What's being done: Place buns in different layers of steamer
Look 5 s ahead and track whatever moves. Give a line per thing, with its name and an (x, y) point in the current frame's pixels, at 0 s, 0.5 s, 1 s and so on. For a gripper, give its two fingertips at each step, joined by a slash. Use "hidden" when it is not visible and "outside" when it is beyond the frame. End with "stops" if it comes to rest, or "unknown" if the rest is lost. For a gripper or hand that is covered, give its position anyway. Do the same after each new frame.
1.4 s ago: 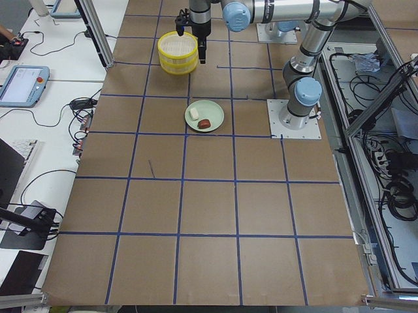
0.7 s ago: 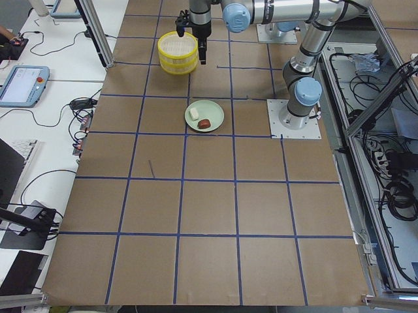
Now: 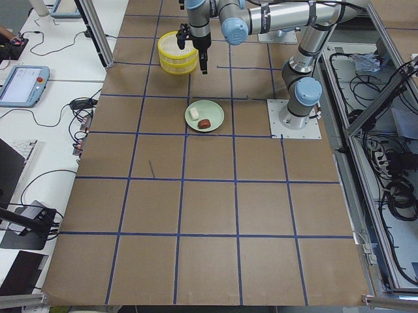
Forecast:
white bun: (194, 113) (194, 113) (194, 113) (194, 113) (193, 113) (188, 109) (183, 98) (177, 74) (174, 67) (171, 61) (170, 57)
yellow steamer layer: (178, 48) (178, 48) (178, 48) (177, 47) (176, 44) (176, 27) (177, 12) (179, 4) (180, 6) (181, 8) (180, 11)
robot's left gripper: (203, 81)/(203, 67) (193, 99)/(195, 86) (189, 112)/(193, 100) (189, 118)/(192, 105) (194, 121)/(196, 108) (195, 120)/(196, 112) (186, 105)/(186, 102) (179, 70)/(178, 68) (172, 57)/(172, 55) (174, 55)/(173, 51) (177, 60)/(174, 47)
robot's right gripper: (178, 17)/(179, 9) (176, 30)/(177, 23) (179, 41)/(180, 33) (178, 40)/(179, 36) (178, 36)/(178, 36) (177, 22)/(178, 22) (178, 1)/(178, 0) outside outside stops

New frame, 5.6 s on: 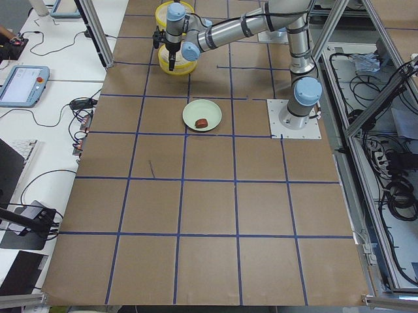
reddish-brown bun: (201, 123) (201, 123) (201, 123) (201, 123) (201, 123) (199, 122) (197, 121) (195, 120) (187, 97) (178, 71) (171, 50)
yellow steamer layer: (174, 17) (174, 28) (174, 38) (175, 47) stops
robot's left gripper: (171, 72)/(172, 60) (180, 94)/(181, 81) (196, 111)/(197, 98) (204, 124)/(204, 111) (205, 126)/(205, 113) (203, 127)/(204, 114) (203, 127)/(204, 119) (198, 121)/(198, 119) (187, 99)/(187, 98) (179, 64)/(178, 63) (172, 48)/(171, 47)
robot's right gripper: (178, 8)/(178, 8) (178, 24)/(178, 23) (180, 34)/(181, 33) (181, 36)/(182, 35) (183, 37)/(184, 36) (183, 38)/(185, 34) (178, 26)/(182, 19) outside outside stops

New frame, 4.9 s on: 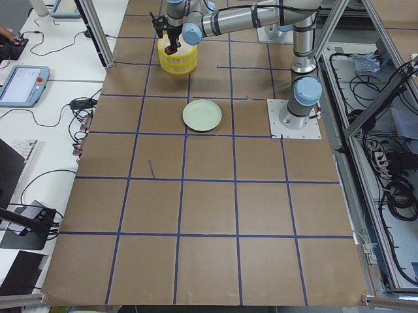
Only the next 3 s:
robot's left gripper: (172, 49)/(172, 48) (173, 48)/(170, 44) (174, 51)/(168, 39) (173, 51)/(169, 37) (172, 65)/(172, 50) (189, 67)/(189, 52) (197, 62)/(197, 47)

